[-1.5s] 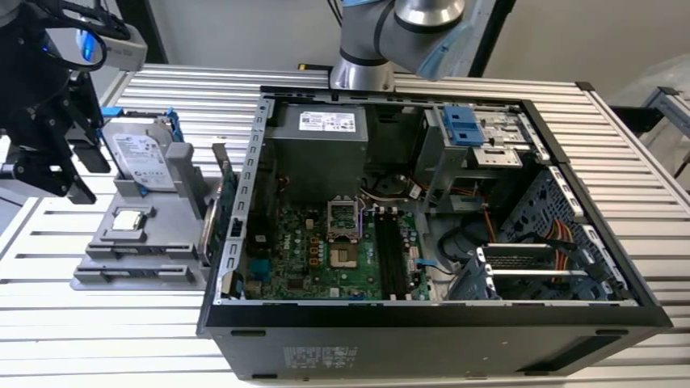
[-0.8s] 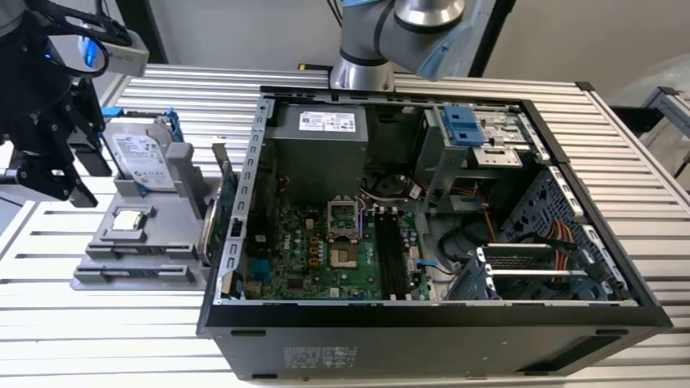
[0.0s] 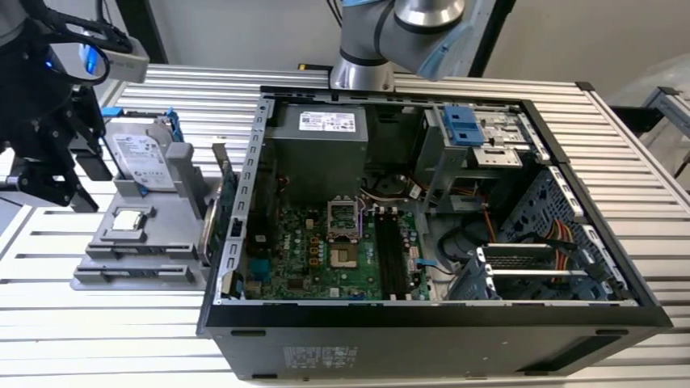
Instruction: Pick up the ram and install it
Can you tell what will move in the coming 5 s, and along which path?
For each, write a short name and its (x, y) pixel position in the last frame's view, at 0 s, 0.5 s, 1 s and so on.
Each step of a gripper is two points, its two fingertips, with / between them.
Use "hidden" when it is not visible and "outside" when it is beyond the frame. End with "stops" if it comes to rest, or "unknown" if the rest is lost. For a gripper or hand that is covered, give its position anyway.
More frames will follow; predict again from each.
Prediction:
gripper: (104, 156)/(74, 221) (105, 158)/(75, 223) (107, 161)/(77, 225) (108, 163)/(79, 228) (109, 165)/(81, 229) (111, 167)/(82, 231) (113, 170)/(85, 233) (114, 172)/(87, 234) (115, 174)/(88, 236) stops

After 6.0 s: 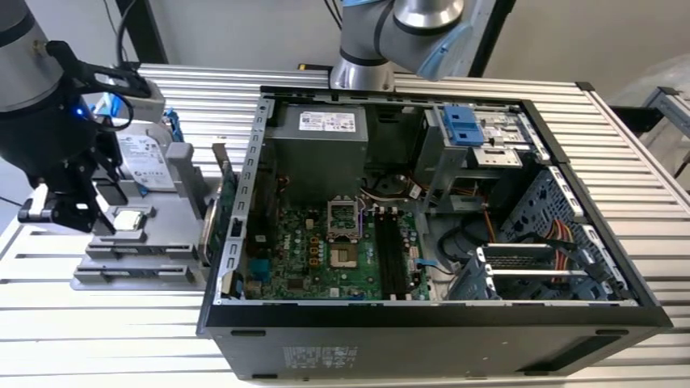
gripper: (120, 182)/(94, 244) (122, 185)/(96, 247) (123, 187)/(98, 249) (124, 189)/(99, 251) (125, 192)/(100, 254) (125, 195)/(100, 257) (125, 197)/(101, 259) (126, 199)/(102, 261) (127, 200)/(103, 262) stops

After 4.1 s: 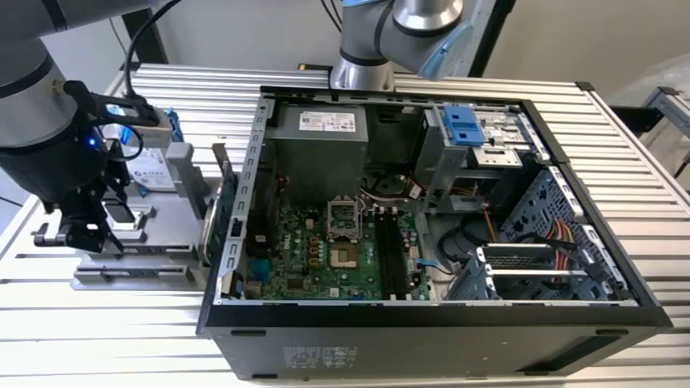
gripper: (127, 201)/(103, 263) (128, 203)/(105, 264) (129, 204)/(106, 266) (129, 204)/(106, 266) (130, 205)/(107, 267) (131, 207)/(108, 269) (131, 208)/(108, 269) (131, 209)/(108, 270) (132, 210)/(109, 271) stops

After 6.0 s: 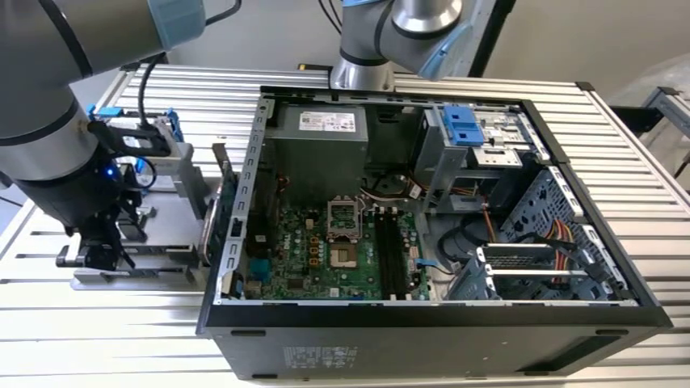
gripper: (138, 220)/(116, 280) (139, 222)/(117, 282) (140, 224)/(118, 284) (141, 226)/(120, 286) (141, 227)/(120, 287) (142, 228)/(120, 288) (142, 230)/(121, 289) (144, 233)/(123, 292) (145, 234)/(124, 294) stops

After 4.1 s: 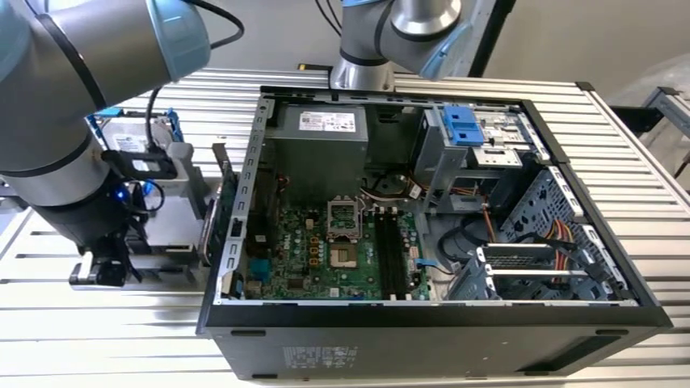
gripper: (145, 235)/(124, 294) (146, 237)/(125, 296) (147, 239)/(126, 298) (147, 239)/(127, 298) (147, 240)/(127, 299) (147, 240)/(127, 299) (141, 273)/(141, 273) stops

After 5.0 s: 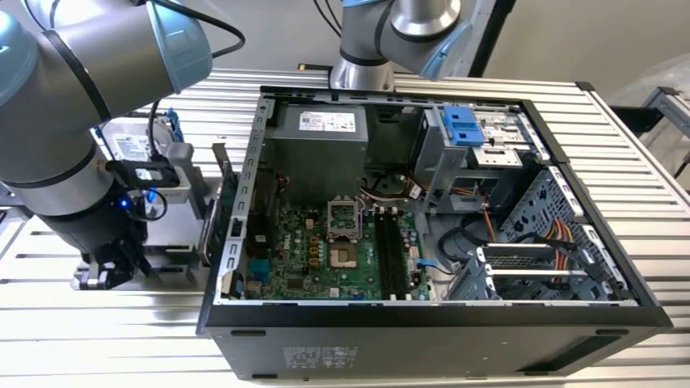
RAM stick: (133, 273) (133, 273) (132, 272) (132, 271) (131, 270) (130, 269) (128, 267) (127, 266) (126, 265) stops
gripper: (141, 273)/(141, 273) (141, 273)/(141, 273) (141, 273)/(141, 273) (141, 273)/(141, 273) (140, 272)/(140, 272) (139, 269)/(139, 269) (137, 267)/(137, 267) (135, 265)/(135, 265) stops

